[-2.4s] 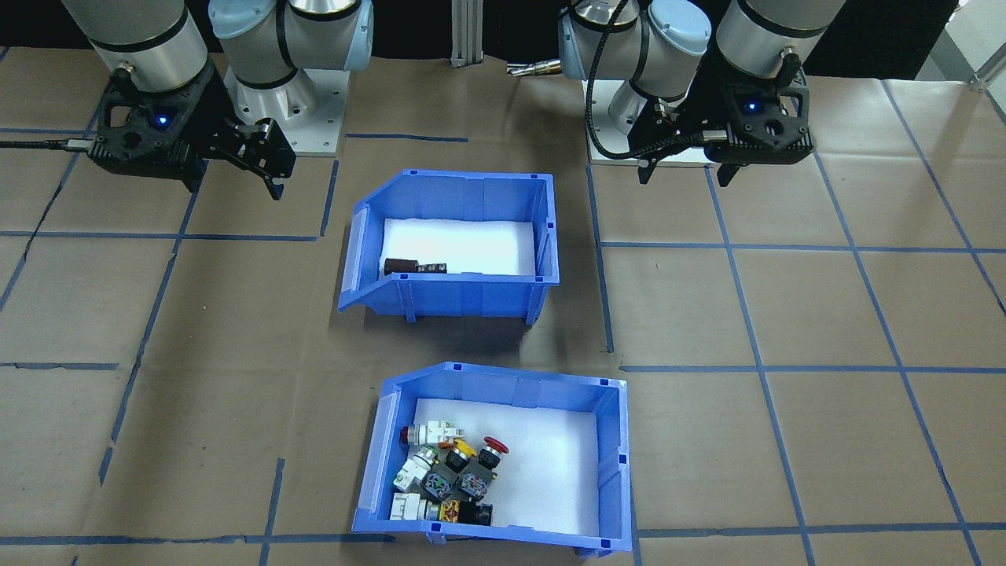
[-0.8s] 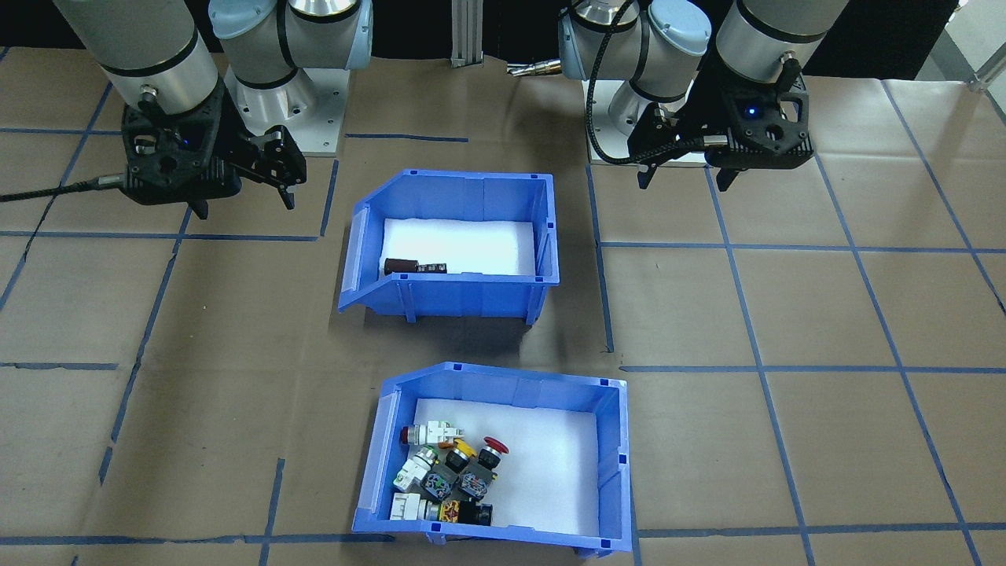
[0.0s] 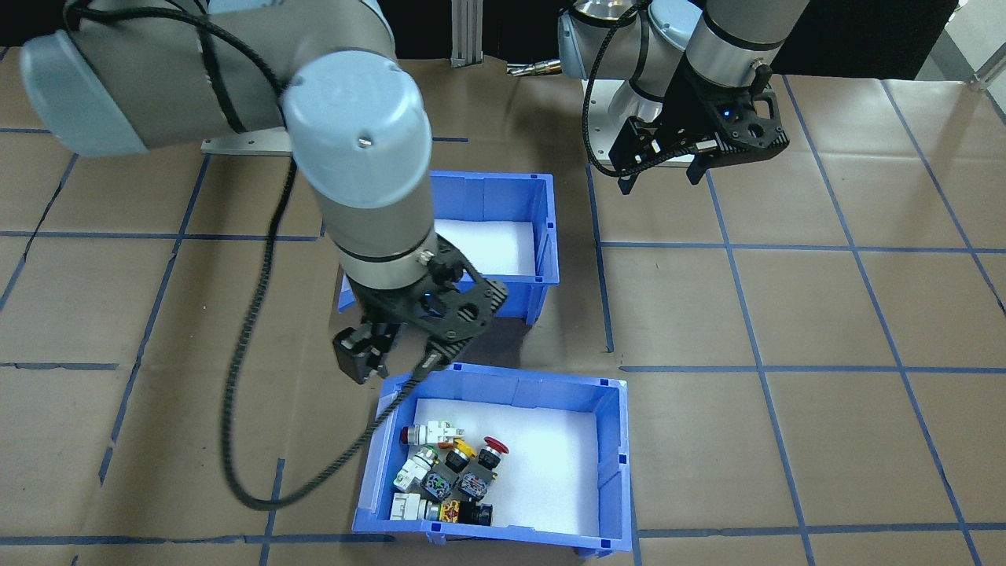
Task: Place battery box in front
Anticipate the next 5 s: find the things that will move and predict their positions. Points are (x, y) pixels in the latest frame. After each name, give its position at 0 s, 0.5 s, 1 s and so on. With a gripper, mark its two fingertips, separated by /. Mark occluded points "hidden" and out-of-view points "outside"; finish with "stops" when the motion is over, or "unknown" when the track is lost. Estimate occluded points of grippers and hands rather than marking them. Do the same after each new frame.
blue bin with dark cylindrical batteries: (453, 247) (453, 247) (453, 247) (453, 247) (453, 247) (453, 247) (453, 247) (453, 247) (454, 248) (465, 259) (531, 329)
blue bin with colourful push buttons: (497, 457) (497, 457) (497, 457) (489, 459) (451, 465) (414, 471) (361, 467) (226, 412) (123, 359) (129, 318) (131, 308)
left gripper: (431, 363)/(355, 380) (483, 378)/(450, 390) (522, 393)/(518, 401) (526, 405)/(523, 413) (487, 409)/(485, 417) (449, 413)/(447, 421) (389, 407)/(387, 414) (223, 346)/(219, 354) (96, 288)/(90, 296) (105, 246)/(100, 252) (115, 235)/(111, 242)
right gripper: (624, 193)/(695, 182) (604, 169)/(659, 157) (580, 153)/(618, 141) (550, 159)/(574, 146) (536, 171)/(553, 161) (521, 184)/(533, 175) (507, 195)/(513, 188) (492, 199)/(496, 192) (483, 202)/(484, 195) (495, 209)/(497, 203) (554, 270)/(557, 263)

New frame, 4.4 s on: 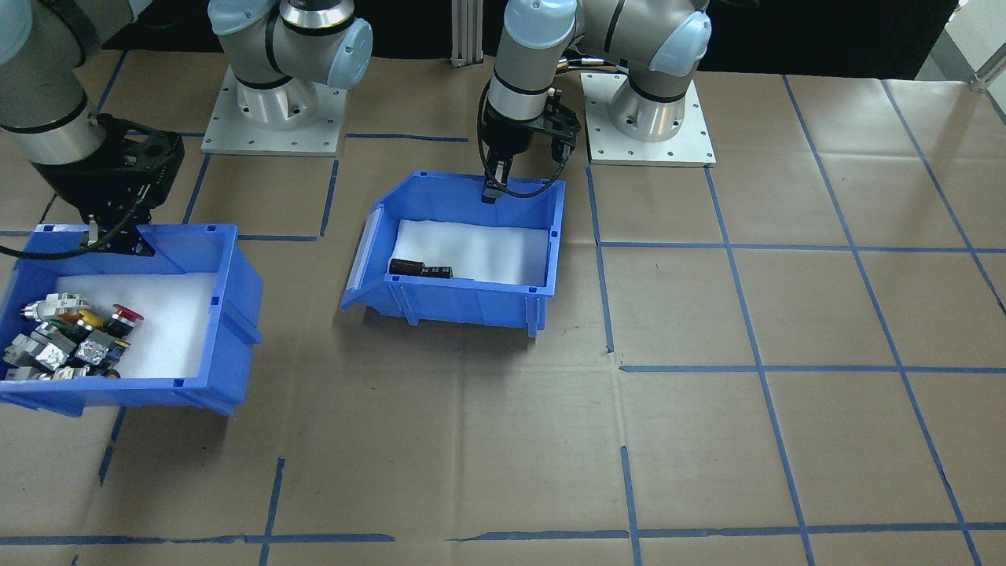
blue bin with dark cylindrical batteries: (457, 252) (523, 321) (550, 381) (496, 422) (448, 457) stops
blue bin with colourful push buttons: (129, 319) (131, 309) (134, 301) (140, 299) (146, 297) (154, 291) (213, 275) (272, 259) (322, 248) (362, 242) (394, 239)
left gripper: (104, 247)/(99, 253) (114, 236)/(109, 243) (123, 229)/(118, 236) (128, 229)/(123, 235) (133, 227)/(128, 233) (143, 220)/(138, 226) (211, 206)/(207, 213) (279, 192)/(277, 199) (334, 184)/(332, 191) (375, 182)/(374, 189) (408, 182)/(407, 189)
right gripper: (489, 203)/(490, 197) (547, 263)/(551, 256) (569, 316)/(573, 308) (516, 354)/(520, 347) (469, 389)/(472, 380) (462, 395)/(467, 376) (517, 342)/(547, 320) (572, 290)/(627, 264) (612, 257)/(683, 238) (637, 244)/(715, 241) (656, 234)/(739, 244)

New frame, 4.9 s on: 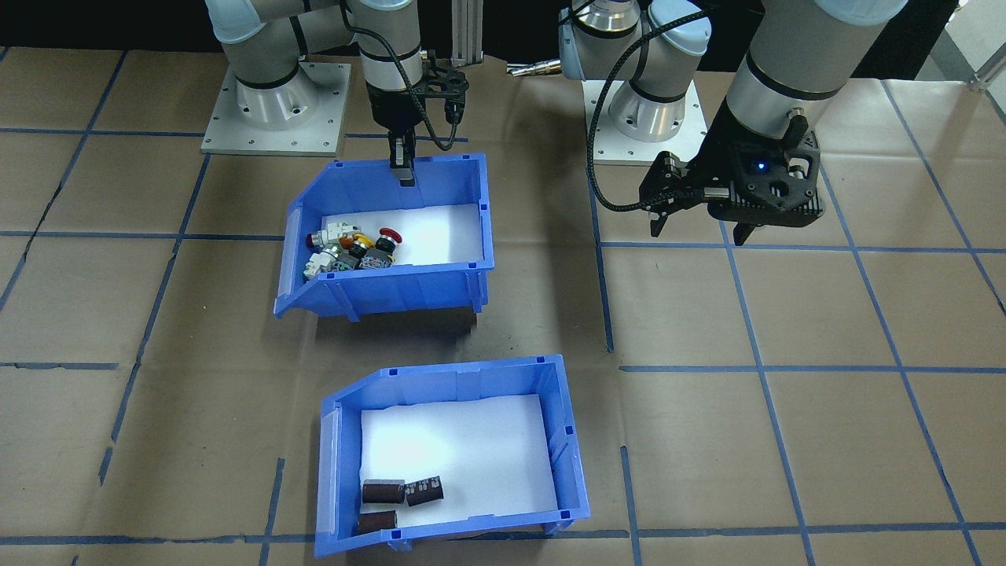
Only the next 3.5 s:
blue bin with colourful push buttons: (391, 237) (400, 242) (409, 246) stops
left gripper: (406, 181)/(404, 187) (416, 186)/(415, 192) (426, 191)/(425, 197) (417, 187)/(408, 200) (391, 174)/(363, 200) (365, 160)/(317, 200) (329, 184)/(266, 207) (294, 208)/(214, 214)

